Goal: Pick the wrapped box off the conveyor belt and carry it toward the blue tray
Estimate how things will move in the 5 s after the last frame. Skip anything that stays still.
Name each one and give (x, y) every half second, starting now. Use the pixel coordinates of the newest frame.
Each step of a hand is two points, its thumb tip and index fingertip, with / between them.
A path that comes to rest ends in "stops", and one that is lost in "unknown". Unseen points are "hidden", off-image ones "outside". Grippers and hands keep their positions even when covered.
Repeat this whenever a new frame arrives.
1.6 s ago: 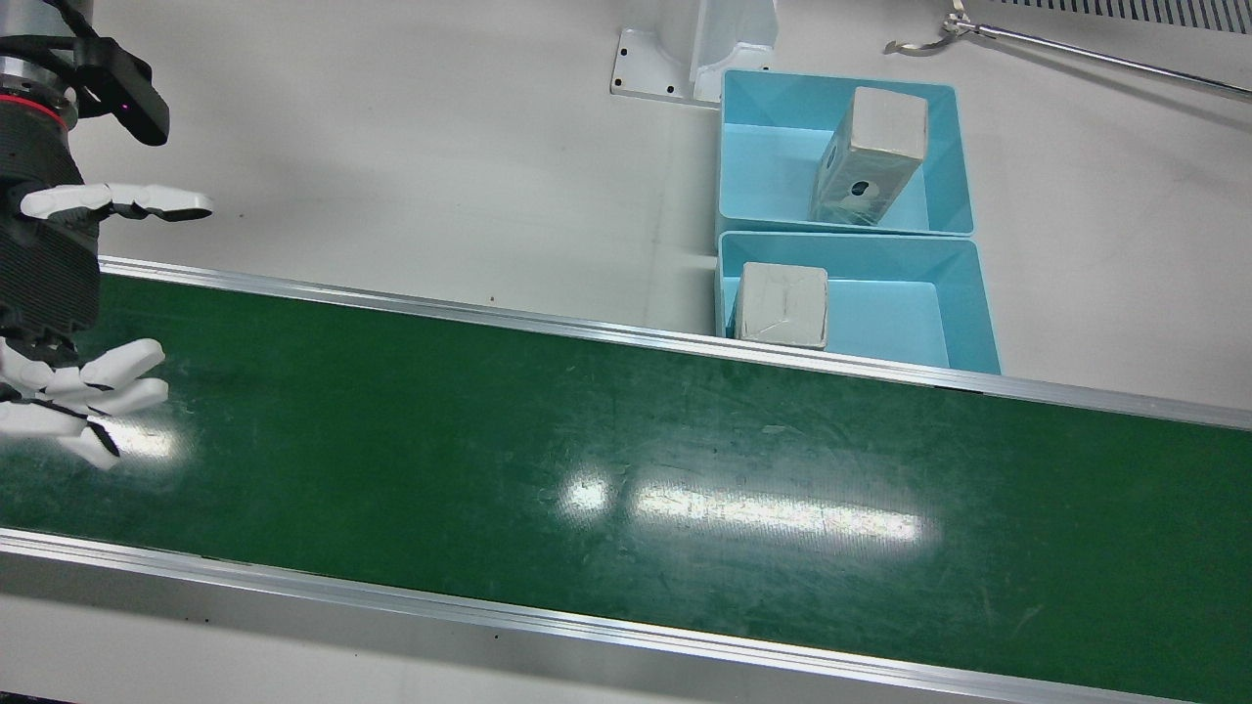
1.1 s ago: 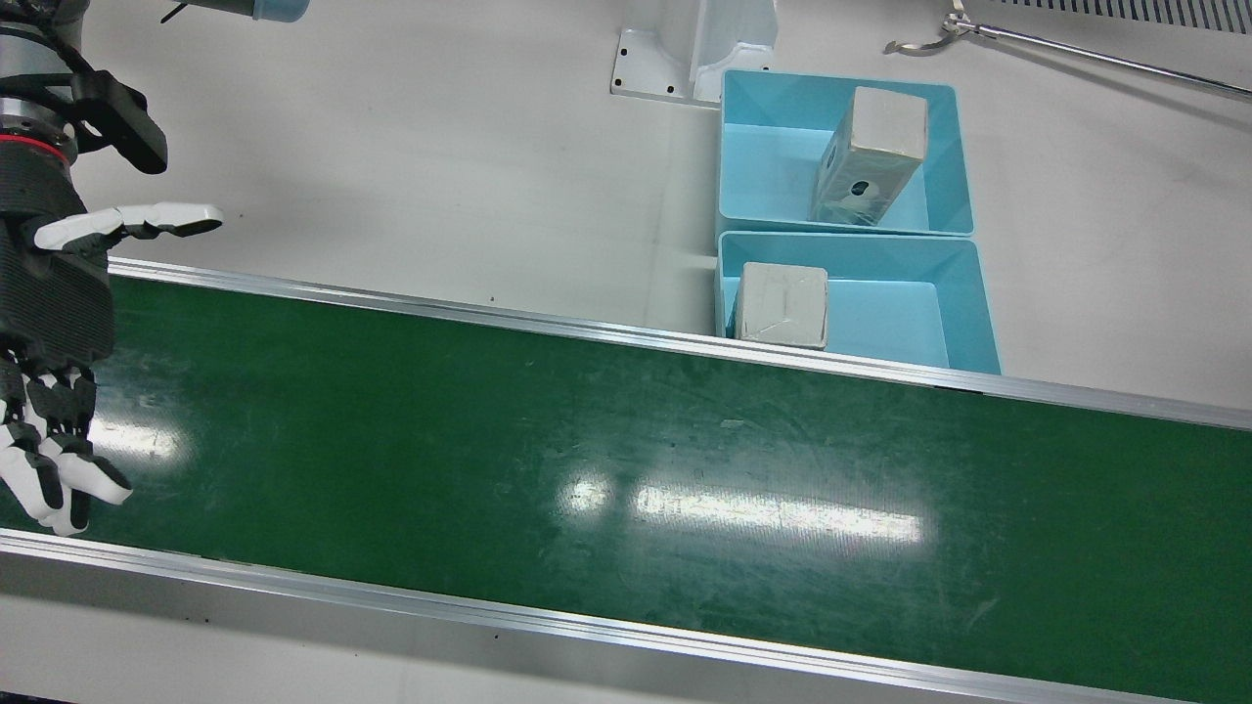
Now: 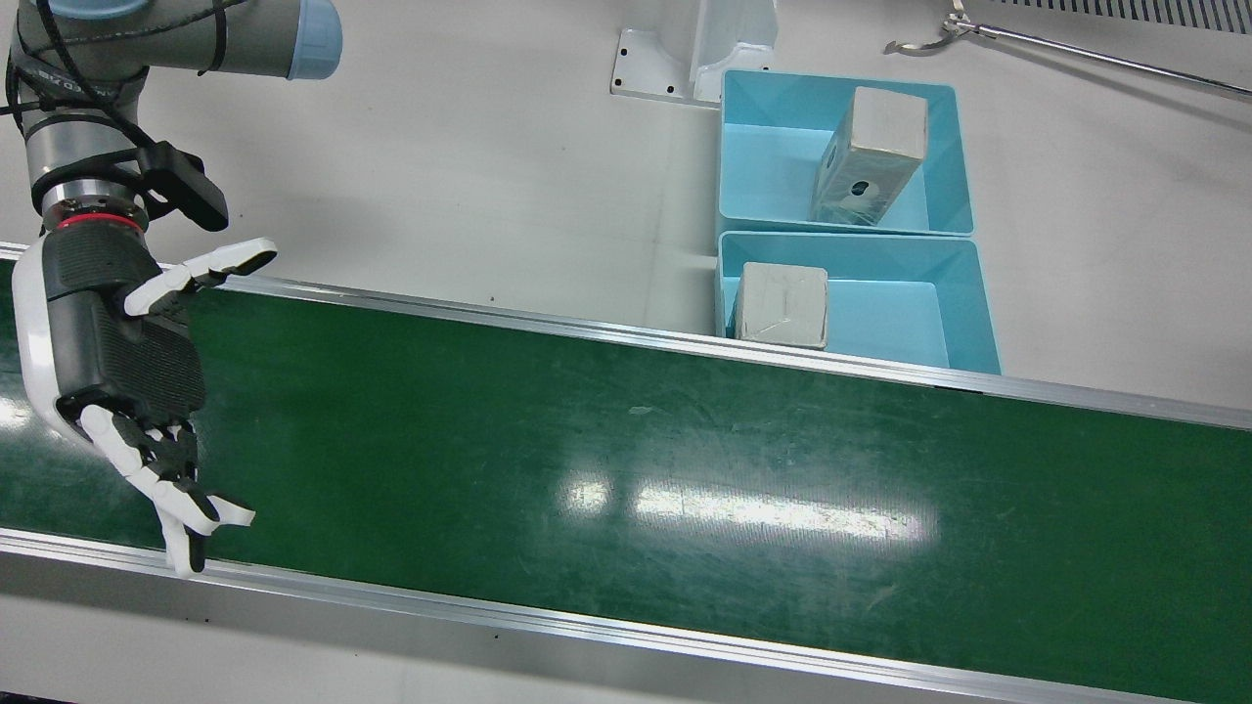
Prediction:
large plastic-wrapped white box: hidden hidden hidden hidden (1248, 546) (1238, 552) (1223, 559) (1210, 552) (1192, 545) (1165, 534) (1126, 525)
five-fingered robot hand: (274, 248)/(252, 516) (281, 251)/(254, 519) (288, 253)/(256, 523) (283, 249)/(243, 518) (267, 239)/(218, 508) (267, 237)/(217, 504) (276, 238)/(227, 504) (300, 261)/(256, 518) (323, 281)/(283, 531) (340, 296)/(303, 543) (341, 293)/(312, 542)

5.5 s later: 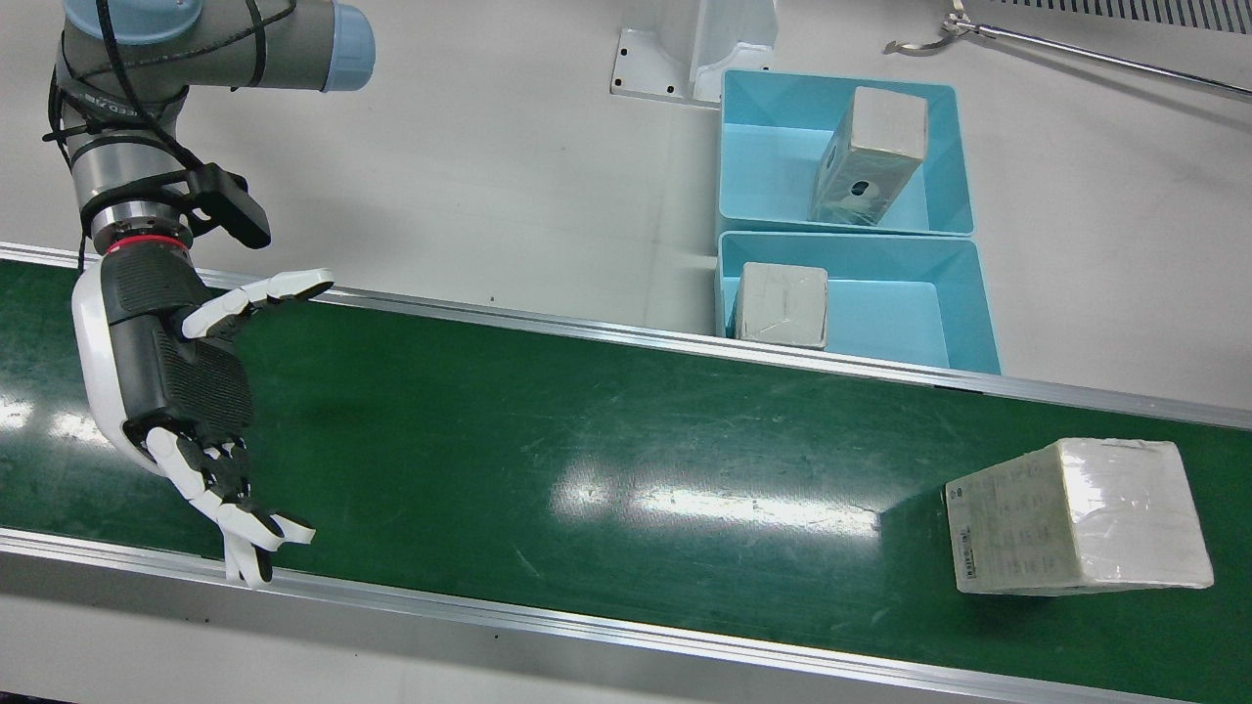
large plastic-wrapped white box: (1078, 516) (1024, 509) (971, 501) (918, 494) (865, 486) (812, 479) (759, 472) (708, 464) (656, 457) (603, 450) (550, 444)
five-fingered robot hand: (333, 280)/(313, 534) (341, 280)/(323, 530) (350, 281)/(334, 526) (360, 283)/(345, 523) (376, 292)/(363, 526) (391, 301)/(380, 528) (401, 307)/(389, 530) (405, 312)/(389, 531) (408, 316)/(389, 532) (427, 326)/(413, 534) (449, 337)/(442, 537)

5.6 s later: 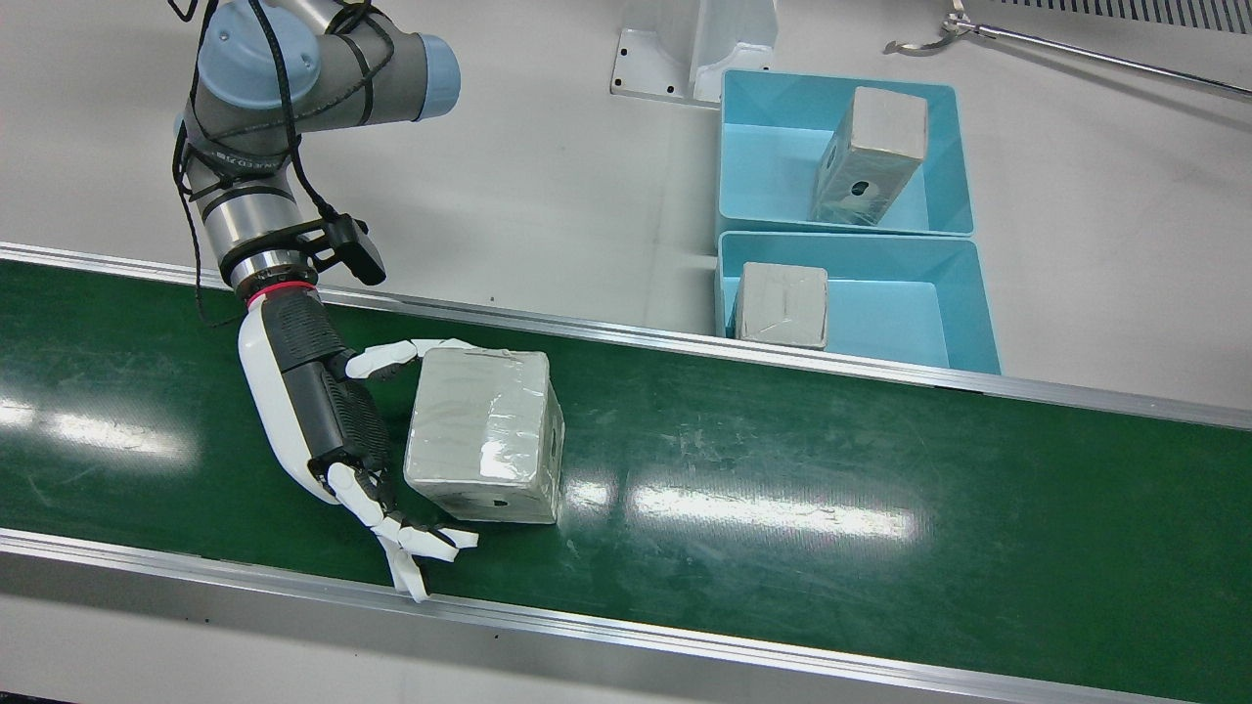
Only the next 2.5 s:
large plastic-wrapped white box: (485, 436) (564, 363) (643, 290) (719, 228) (783, 232) (847, 237)
five-fingered robot hand: (475, 350)/(477, 540) (560, 281)/(559, 462) (645, 212)/(640, 385) (725, 148)/(720, 318) (778, 112)/(788, 310) (831, 77)/(856, 302)

